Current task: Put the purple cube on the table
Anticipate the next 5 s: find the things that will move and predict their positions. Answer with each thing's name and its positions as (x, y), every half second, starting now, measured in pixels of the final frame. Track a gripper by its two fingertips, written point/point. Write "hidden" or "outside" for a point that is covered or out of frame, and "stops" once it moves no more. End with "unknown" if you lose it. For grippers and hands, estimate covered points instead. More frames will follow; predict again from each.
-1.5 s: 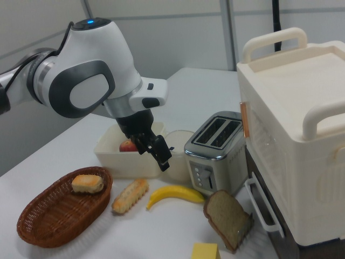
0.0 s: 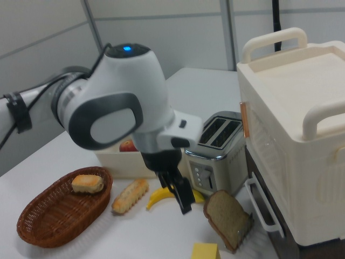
purple cube: hidden hidden hidden hidden hidden hidden hidden (194, 229) (180, 224) (156, 217) (162, 219)
gripper: (187, 211)/(168, 187) outside/(221, 237) outside outside outside outside outside (214, 241)/(202, 228) (186, 220)/(175, 210) (163, 216)/(152, 208) (165, 217)/(149, 204)

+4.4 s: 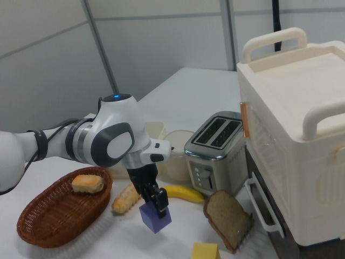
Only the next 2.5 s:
purple cube: (155, 216) (161, 219) (167, 221) stops
gripper: (163, 216)/(152, 208) (165, 217)/(149, 204) (170, 202)/(155, 188) (187, 182)/(169, 168) (182, 181)/(159, 166) (181, 180)/(158, 165)

